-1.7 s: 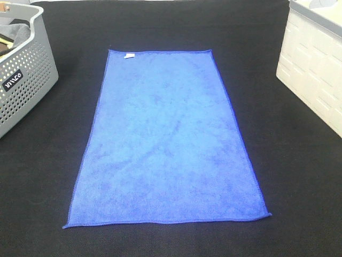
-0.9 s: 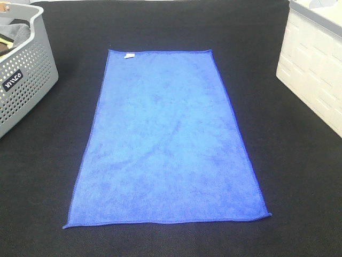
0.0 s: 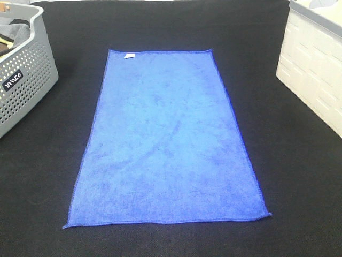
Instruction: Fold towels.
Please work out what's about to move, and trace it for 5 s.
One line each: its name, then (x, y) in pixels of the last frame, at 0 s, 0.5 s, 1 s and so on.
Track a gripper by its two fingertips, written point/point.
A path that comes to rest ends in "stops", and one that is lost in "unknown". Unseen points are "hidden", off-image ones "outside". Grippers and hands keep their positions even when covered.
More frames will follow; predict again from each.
left gripper: outside outside outside outside outside outside (36, 162)/(7, 178) (61, 173)/(36, 189) (80, 185)/(56, 200) (107, 184)/(84, 199) (103, 194)/(98, 197)
right gripper: outside outside outside outside outside outside (308, 158)/(341, 172) (271, 176)/(307, 184) (238, 191)/(273, 200) (224, 183)/(252, 192) (237, 189)/(242, 191)

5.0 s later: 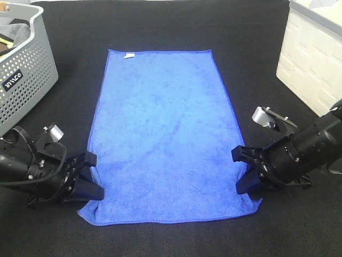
blue towel: (165, 142) (164, 153) (162, 151) (161, 140) (161, 115) (162, 105) (162, 98) stops
left gripper: (103, 194)/(98, 197) (81, 212)/(76, 215) (71, 207)/(68, 209) (74, 173)/(71, 176) (97, 95)/(95, 98) (110, 76)/(108, 79) (118, 66)/(113, 69) (110, 79)/(97, 86) (102, 93)/(81, 103) (100, 107)/(73, 118) (109, 112)/(85, 122)
right gripper: (237, 189)/(242, 191) (249, 209)/(253, 211) (251, 199)/(254, 202) (244, 165)/(248, 167) (225, 92)/(228, 94) (218, 78)/(221, 80) (215, 71)/(220, 73) (218, 83)/(232, 87) (222, 95)/(245, 100) (223, 106)/(252, 112) (217, 112)/(241, 118)

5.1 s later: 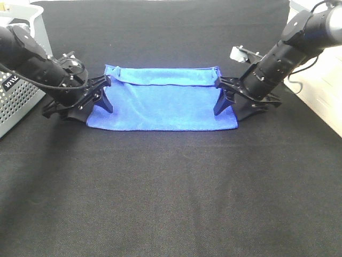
blue towel: (162, 100) (163, 100) (161, 106) (159, 112) (157, 110) (157, 112) (156, 112) (156, 112) (150, 111) (143, 104) (147, 101)
left gripper: (112, 112)/(89, 122) (109, 124)/(104, 125) (99, 119)/(96, 120) (89, 113)/(86, 114) (90, 101)/(86, 102) (95, 109)/(91, 109) (101, 106)/(73, 114) (107, 108)/(76, 116) (94, 107)/(84, 110) (99, 78)/(95, 79) (132, 65)/(125, 67)
right gripper: (215, 114)/(238, 119) (221, 121)/(226, 121) (226, 115)/(230, 115) (231, 109)/(235, 109) (228, 95)/(231, 95) (222, 101)/(225, 101) (219, 99)/(243, 102) (218, 98)/(249, 103) (219, 97)/(249, 102) (219, 101)/(250, 106) (221, 99)/(252, 104)

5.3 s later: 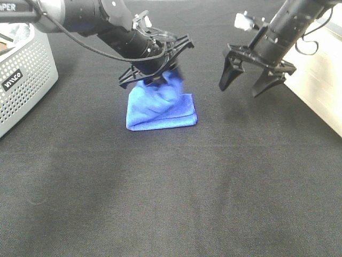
blue towel: (160, 104) (166, 106) (166, 107) (168, 107) (171, 108) stops
left gripper: (173, 82)/(164, 85) (190, 61)/(157, 78) (147, 51)/(115, 69) (122, 47)/(92, 64) (111, 39)/(78, 53) (99, 30)/(63, 41) outside outside outside outside outside
right gripper: (222, 89)/(254, 96) (218, 76)/(250, 86) (172, 76)/(196, 94) (161, 82)/(181, 103) (189, 83)/(214, 99) (217, 55)/(249, 69) (258, 29)/(286, 46) (297, 35)/(310, 56) outside outside outside

